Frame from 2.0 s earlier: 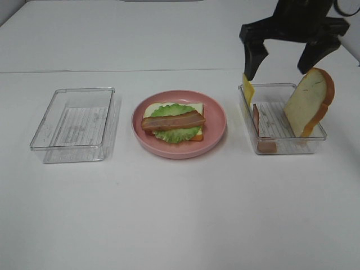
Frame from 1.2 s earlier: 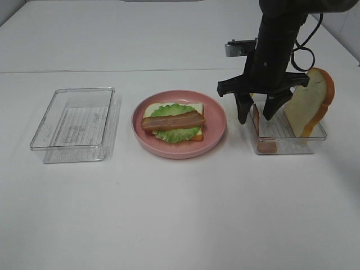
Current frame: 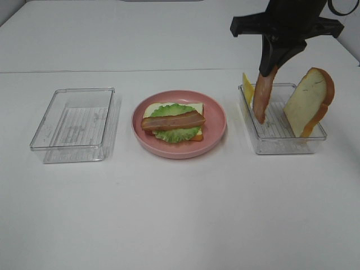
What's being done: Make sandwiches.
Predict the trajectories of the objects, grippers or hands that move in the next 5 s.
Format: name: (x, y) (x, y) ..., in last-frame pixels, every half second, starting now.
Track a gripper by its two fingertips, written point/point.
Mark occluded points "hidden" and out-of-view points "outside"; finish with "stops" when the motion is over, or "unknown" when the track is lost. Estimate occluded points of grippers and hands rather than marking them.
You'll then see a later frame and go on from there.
bacon strip: (263, 93) (217, 93) (170, 93) (128, 94) (151, 101) (168, 106) (175, 109) (178, 111) stops
black robot gripper: (264, 76)/(269, 74) (216, 77)/(222, 75) (169, 77)/(175, 77) (127, 79)/(133, 79) (159, 91)/(163, 90) (181, 99)/(185, 97) (178, 104)/(199, 97) (177, 81)/(217, 68) (203, 35)/(250, 22) (227, 38)/(274, 29) (226, 78)/(268, 69)

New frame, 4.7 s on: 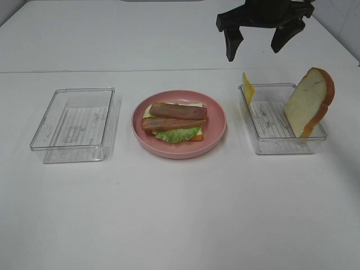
yellow cheese slice: (248, 92) (248, 92) (248, 92) (243, 73) (238, 52) (222, 52) (196, 75) (170, 99) (166, 110) (174, 114) (176, 115)
black robot gripper: (231, 61)/(275, 52) (221, 92)/(261, 84) (240, 95)/(252, 91) (240, 74)/(247, 71) (237, 49)/(243, 46) (224, 47)/(230, 44) (201, 71)/(206, 69) (177, 96)/(182, 93) (179, 107)/(183, 105) (172, 112)/(198, 103) (183, 82)/(225, 66)

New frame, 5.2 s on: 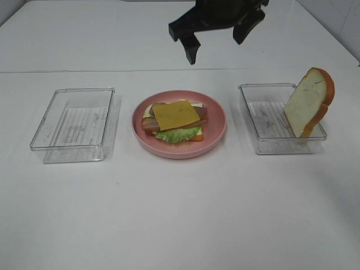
white bread slice: (309, 102) (309, 102) (309, 102) (309, 96) (308, 88) (304, 81) (247, 88) (190, 96) (157, 103) (160, 106) (164, 109)
black robot gripper: (192, 64)/(238, 44) (278, 9)/(333, 4) (311, 29)/(357, 25) (312, 46)/(350, 40) (309, 61)/(337, 53) (302, 76)/(322, 66) (245, 83)/(266, 75) (189, 91)/(209, 85) (156, 99)/(177, 94) (159, 102)/(180, 97) (163, 103)/(183, 98)

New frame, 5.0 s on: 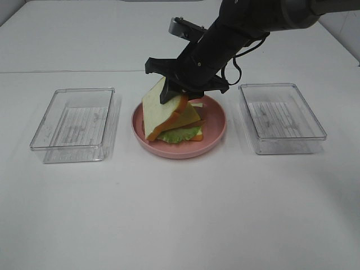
white bread slice: (164, 109) (170, 111) (175, 113) (179, 116) stops
black robot gripper: (163, 103)/(183, 98) (160, 105)/(196, 104) (176, 102)/(216, 98) (205, 96)/(243, 85) (264, 101)/(310, 82) outside outside outside outside outside outside

